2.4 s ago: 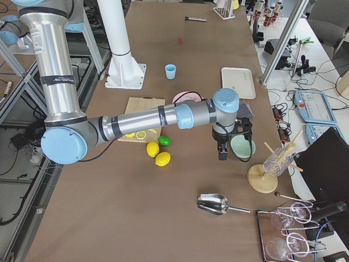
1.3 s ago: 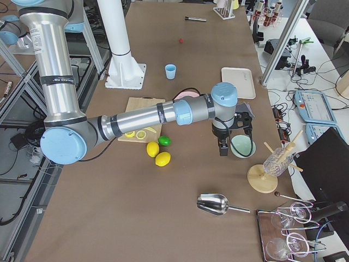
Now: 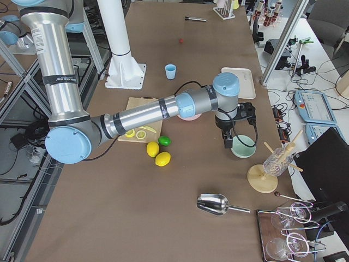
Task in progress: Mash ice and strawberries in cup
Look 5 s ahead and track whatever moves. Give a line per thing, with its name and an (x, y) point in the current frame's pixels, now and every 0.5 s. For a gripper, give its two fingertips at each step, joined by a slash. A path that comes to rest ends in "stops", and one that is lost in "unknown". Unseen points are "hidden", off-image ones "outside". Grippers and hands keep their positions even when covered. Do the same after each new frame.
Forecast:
robot's right gripper: (223, 130)/(227, 147) (225, 128)/(229, 145) (224, 128)/(228, 145) (221, 114)/(224, 129) (214, 98)/(216, 113) (205, 95)/(208, 108) (198, 95)/(201, 106) (192, 93)/(195, 103) (192, 99)/(194, 107) (191, 102)/(192, 110) (190, 103)/(191, 111)

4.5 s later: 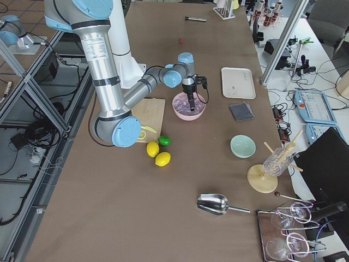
clear ice cube: (190, 110) (190, 110) (190, 110) (190, 110) (191, 109) (192, 98) (192, 85) (191, 72) (184, 69) (177, 66) (176, 66)
robot's right gripper: (191, 102)/(192, 110) (190, 103)/(191, 111) (189, 104)/(190, 112) (189, 107)/(190, 110) (191, 105)/(191, 108) (195, 99)/(195, 102) (198, 81)/(198, 84) (192, 68)/(193, 72) (181, 64)/(182, 67) (176, 63)/(177, 66) (175, 61)/(176, 64)

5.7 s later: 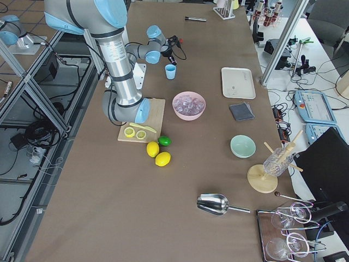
robot's right gripper: (174, 62)/(175, 65) (173, 62)/(175, 65) (172, 57)/(177, 66) (182, 56)/(186, 65) (193, 57)/(198, 68) (201, 60)/(205, 72) (207, 70)/(211, 82) (205, 84)/(209, 95) (195, 95)/(198, 107) (190, 98)/(191, 109) (189, 101)/(190, 111)

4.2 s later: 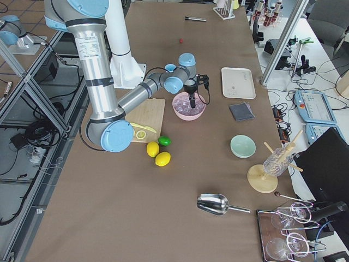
clear ice cube: (189, 112) (189, 112) (189, 112) (189, 111) (189, 111) (189, 110) (190, 99) (191, 86) (193, 73) (187, 66) (181, 62)
robot's right gripper: (192, 96)/(193, 107) (190, 100)/(191, 110) (189, 102)/(190, 112) (188, 104)/(188, 112) (188, 106)/(188, 112) (189, 108)/(189, 110) (190, 104)/(190, 106) (192, 90)/(192, 93) (194, 71)/(195, 73) (187, 61)/(188, 63) (181, 59)/(181, 62)

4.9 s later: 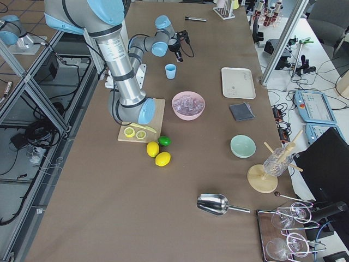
robot's right gripper: (181, 59)/(182, 61) (178, 62)/(179, 64) (176, 64)/(177, 66) (173, 64)/(174, 66) (171, 60)/(174, 67) (177, 57)/(181, 67) (190, 63)/(194, 73) (197, 74)/(201, 84) (199, 87)/(201, 98) (198, 96)/(198, 107) (196, 98)/(194, 108)

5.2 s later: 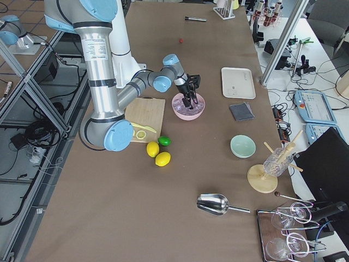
robot's right gripper: (195, 99)/(192, 109) (194, 100)/(191, 110) (195, 103)/(192, 112) (195, 104)/(193, 112) (195, 107)/(195, 108) (195, 106)/(195, 106) (196, 103)/(194, 108) (197, 100)/(195, 108) (197, 102)/(196, 109) (197, 103)/(196, 109) (197, 105)/(197, 107)

